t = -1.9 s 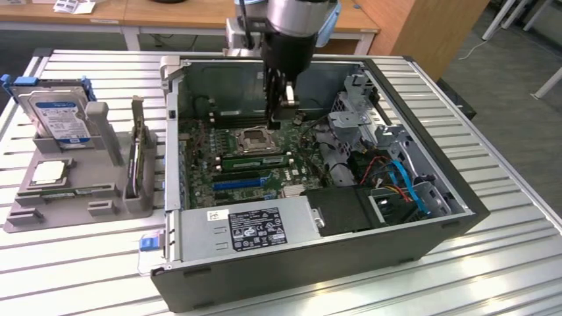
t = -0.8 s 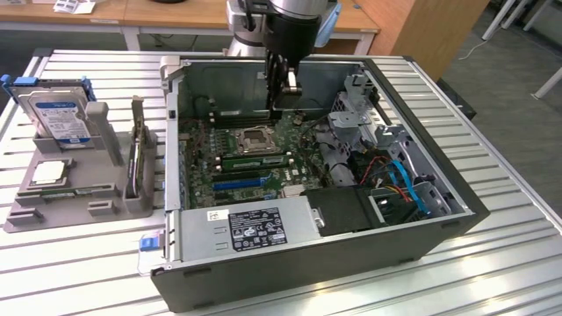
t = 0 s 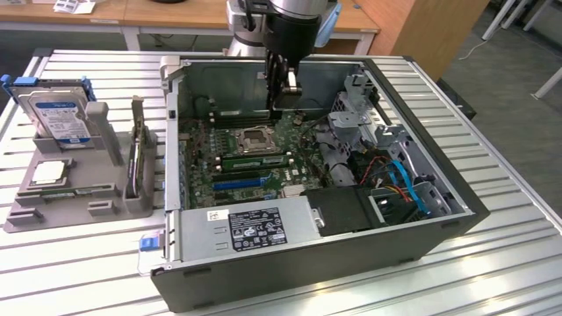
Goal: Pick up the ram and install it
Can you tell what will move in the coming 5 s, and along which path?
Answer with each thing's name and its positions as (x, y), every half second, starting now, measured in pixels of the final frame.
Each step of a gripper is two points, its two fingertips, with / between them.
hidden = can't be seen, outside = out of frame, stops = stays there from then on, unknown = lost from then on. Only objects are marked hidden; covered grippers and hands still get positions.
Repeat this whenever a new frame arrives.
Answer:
gripper: (264, 108)/(267, 117) (264, 108)/(267, 117) (264, 106)/(267, 118) (264, 107)/(267, 118) (265, 111)/(266, 114) (267, 112)/(267, 112) (277, 113)/(277, 113) (280, 117)/(281, 117) (282, 121)/(282, 121) (283, 124)/(283, 124) (283, 128)/(284, 128)

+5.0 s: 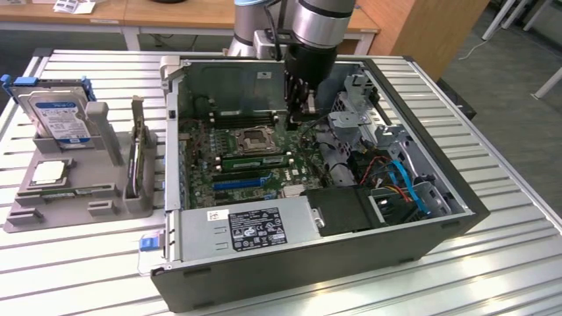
gripper: (283, 128)/(284, 128) (283, 133)/(283, 134) (282, 142)/(282, 142) (283, 149)/(283, 149) (284, 151)/(284, 151) (282, 150)/(282, 151) (281, 151)/(281, 152) (279, 154)/(279, 155) (278, 156)/(278, 156) (278, 158)/(278, 158) (279, 153)/(279, 153)

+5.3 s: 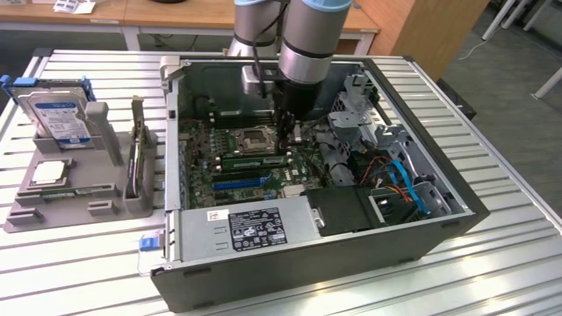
gripper: (275, 152)/(275, 152) (263, 153)/(263, 153) (252, 154)/(252, 154) (240, 156)/(240, 156) (228, 157)/(228, 157) (224, 159)/(224, 159) (224, 162)/(224, 162) (224, 163)/(224, 163) (228, 157)/(228, 157) (240, 156)/(240, 156) (252, 155)/(252, 155)

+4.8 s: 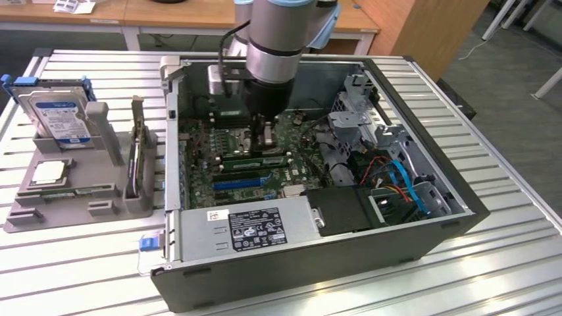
gripper: (247, 155)/(247, 156) (259, 154)/(259, 154) (270, 153)/(270, 153) (273, 145)/(273, 145) (275, 136)/(275, 136) (278, 127)/(278, 127) (281, 117)/(281, 117) (283, 107)/(284, 107) stops

